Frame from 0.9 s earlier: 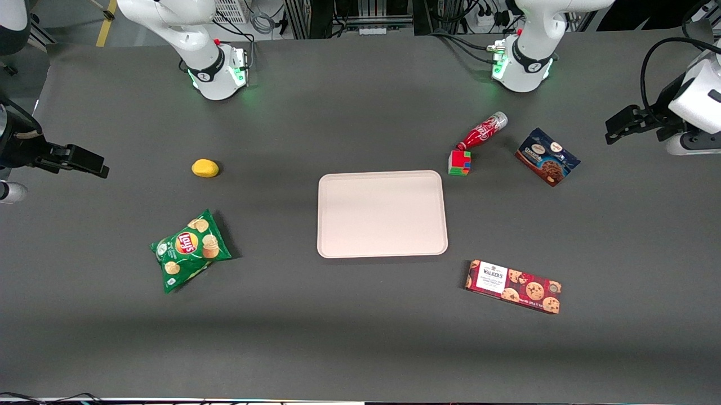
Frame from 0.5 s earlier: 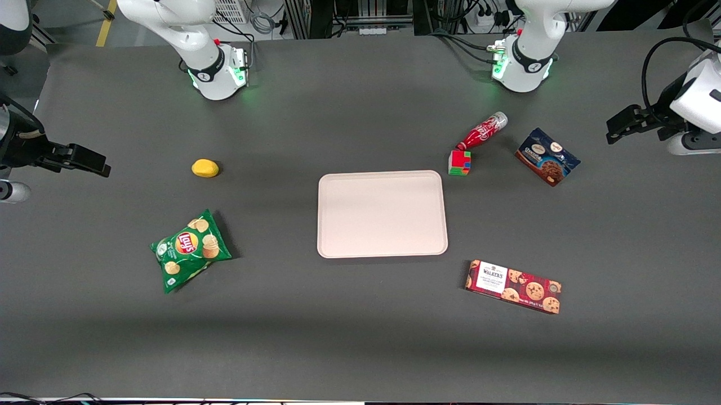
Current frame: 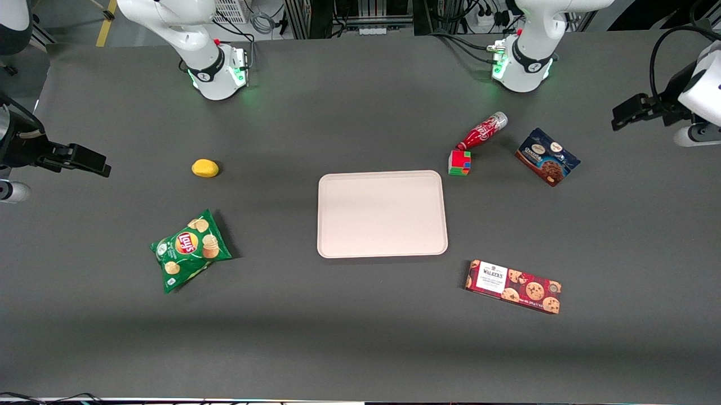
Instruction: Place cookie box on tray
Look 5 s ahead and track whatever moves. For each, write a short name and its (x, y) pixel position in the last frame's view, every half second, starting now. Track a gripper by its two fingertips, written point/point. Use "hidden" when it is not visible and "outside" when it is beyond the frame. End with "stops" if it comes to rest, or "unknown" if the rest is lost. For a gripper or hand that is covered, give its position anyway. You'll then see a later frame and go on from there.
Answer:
blue cookie box: (548, 156) (548, 156) (548, 156) (547, 156) (545, 158) (554, 168) (557, 168) (508, 179) (452, 202) (432, 213) (431, 215)
right gripper: (614, 128)/(614, 114) (598, 142)/(596, 132) (577, 160)/(573, 152) (555, 175)/(551, 166) (552, 175)/(548, 167) (564, 184)/(559, 176) (570, 186)/(566, 174) (515, 197)/(512, 185) (453, 215)/(452, 204) (430, 222)/(430, 210) (431, 225)/(430, 211)

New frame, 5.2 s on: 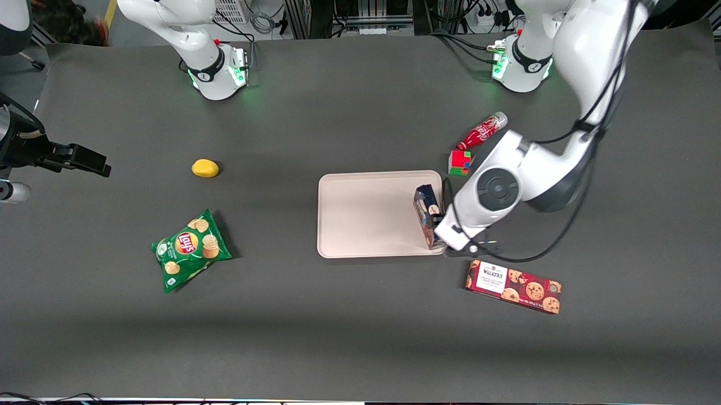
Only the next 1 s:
right gripper: (435, 226)/(434, 211) (565, 168)/(562, 153) (615, 140)/(614, 125)

